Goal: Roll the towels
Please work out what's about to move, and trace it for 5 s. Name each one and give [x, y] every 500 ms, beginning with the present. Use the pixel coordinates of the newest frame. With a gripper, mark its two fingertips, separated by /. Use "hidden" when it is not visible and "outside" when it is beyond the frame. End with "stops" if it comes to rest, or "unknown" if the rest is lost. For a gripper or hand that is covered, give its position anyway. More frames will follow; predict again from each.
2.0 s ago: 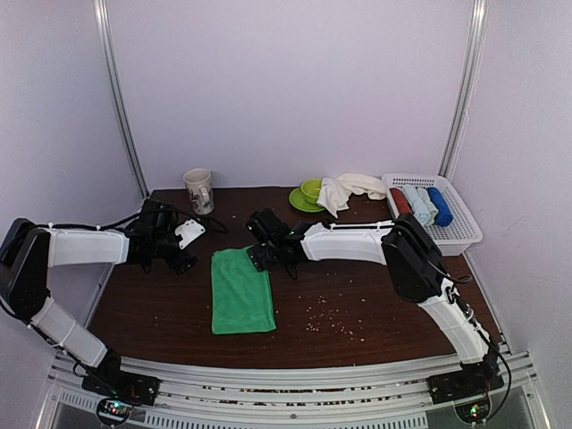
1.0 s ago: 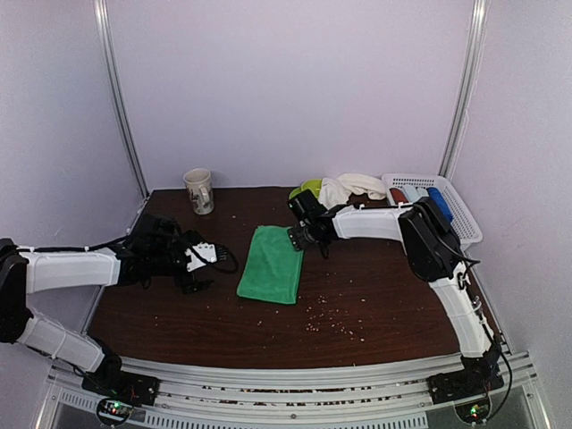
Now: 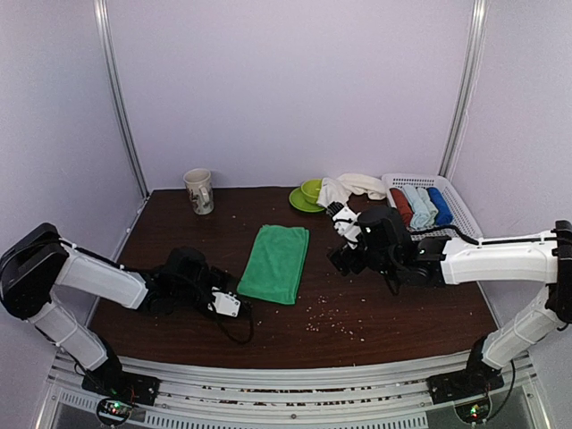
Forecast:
green towel: [275, 264] [275, 264] [275, 265] [274, 271] [274, 275] [273, 278] stops
left gripper: [234, 290]/[234, 277] [240, 293]/[244, 280] [242, 297]/[246, 289] [245, 306]/[247, 299] [246, 310]/[247, 305] [246, 313]/[247, 308] [237, 314]/[238, 310] [235, 315]/[236, 310] [234, 314]/[235, 309] [238, 316]/[239, 312] [241, 317]/[242, 313]
right gripper: [343, 274]/[330, 258] [346, 284]/[332, 263] [347, 289]/[338, 261] [320, 290]/[327, 268] [300, 303]/[300, 284] [290, 310]/[287, 296] [290, 315]/[289, 309] stops

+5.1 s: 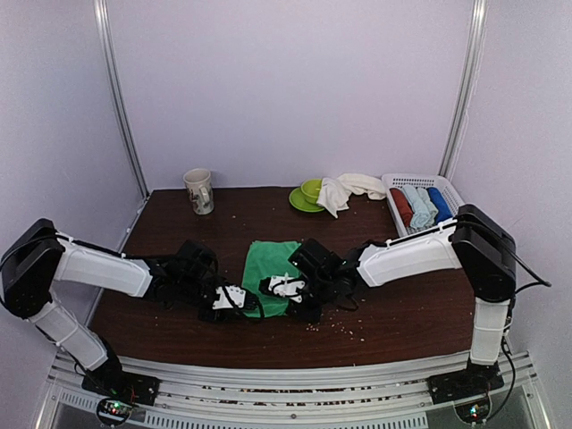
left gripper: [242, 317]/[243, 313] [243, 318]/[244, 313] [244, 319]/[245, 315] [243, 315]/[244, 311] [244, 308]/[245, 304] [237, 301]/[241, 298] [230, 294]/[238, 291] [238, 300]/[246, 294] [246, 305]/[254, 298] [249, 310]/[254, 303] [253, 312]/[257, 306]
right gripper: [287, 314]/[290, 308] [288, 315]/[292, 310] [292, 317]/[296, 314] [292, 316]/[297, 315] [292, 316]/[297, 316] [292, 314]/[297, 315] [292, 314]/[297, 315] [292, 314]/[297, 315] [292, 314]/[297, 315] [292, 314]/[297, 315] [296, 310]/[302, 311]

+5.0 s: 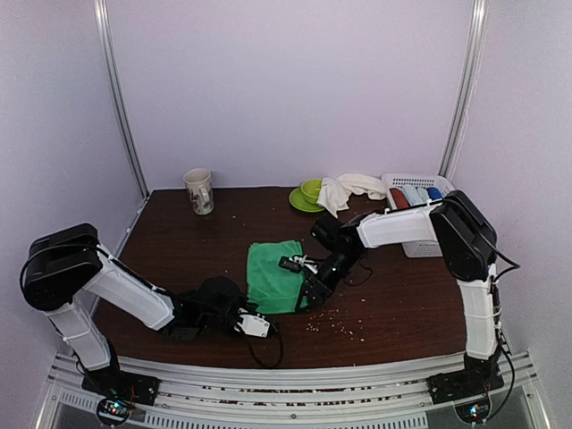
left gripper: [254, 312]/[257, 306] [253, 311]/[255, 305] [252, 310]/[254, 305] [253, 309]/[255, 305] [253, 309]/[255, 305] [250, 311]/[252, 306] [241, 313]/[243, 305] [229, 314]/[233, 300] [233, 309]/[239, 298] [238, 304]/[245, 297] [240, 301]/[246, 294]
right gripper: [296, 310]/[302, 311] [330, 292]/[339, 293] [320, 300]/[335, 305] [306, 308]/[304, 292] [288, 305]/[285, 292] [284, 309]/[283, 302] [279, 310]/[280, 304] [276, 310]/[279, 306] [273, 308]/[277, 307] stops

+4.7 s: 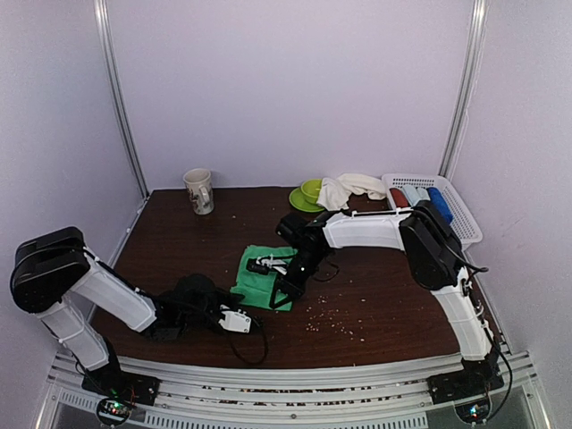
left gripper: [239, 303]/[245, 296] [241, 299]/[247, 292] [244, 302]/[249, 295] [250, 301]/[252, 296] [253, 299]/[254, 294] [254, 297]/[256, 292] [254, 297]/[256, 292] [253, 297]/[255, 292] [245, 303]/[249, 296] [230, 303]/[238, 298] [212, 303]/[224, 300]
right gripper: [270, 306]/[274, 307] [270, 307]/[274, 308] [276, 308]/[282, 309] [307, 297]/[317, 299] [313, 298]/[318, 285] [292, 305]/[290, 289] [279, 298]/[278, 285] [275, 296]/[275, 284] [274, 295]/[274, 285] [273, 296]/[273, 288] [273, 300]/[276, 293]

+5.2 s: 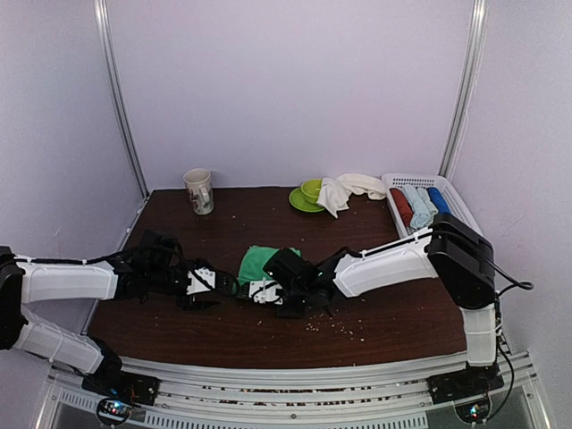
left gripper: [209, 307]/[221, 302] [213, 305]/[221, 292] [220, 300]/[224, 279] [229, 295]/[238, 280] [237, 292]/[246, 282] [242, 290]/[248, 282] [246, 290]/[251, 282] [250, 290]/[254, 283] [254, 289]/[257, 283] stops
right gripper: [274, 302]/[277, 296] [271, 300]/[275, 297] [267, 298]/[272, 298] [266, 296]/[270, 298] [265, 298]/[270, 299] [270, 301]/[275, 303] [287, 302]/[296, 304] [305, 303]/[317, 306] [315, 307]/[328, 309] [290, 300]/[289, 284] [272, 291]/[273, 279]

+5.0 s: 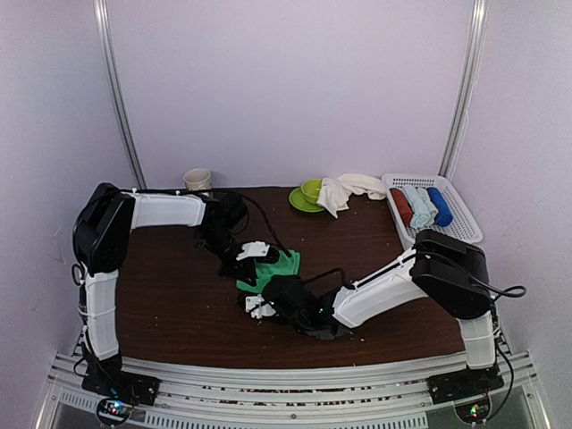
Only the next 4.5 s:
green towel: [270, 273] [268, 271] [265, 270] [261, 271] [257, 274] [256, 277] [256, 279] [259, 279] [265, 277] [272, 276]
left gripper: [254, 286]/[257, 281] [252, 286]/[255, 281] [225, 290]/[234, 287] [215, 294]/[224, 287] [226, 291]/[235, 283] [232, 289]/[241, 281] [236, 289]/[243, 282] [240, 290]/[245, 284] [247, 290]/[250, 284] [253, 290]/[256, 285]
right gripper: [273, 291]/[273, 279] [270, 290]/[271, 280] [270, 294]/[272, 286] [266, 293]/[271, 291] [261, 291]/[266, 292] [259, 293]/[263, 295] [257, 296]/[262, 297] [263, 296]/[268, 298] [289, 294]/[297, 297] [322, 286]/[338, 292]

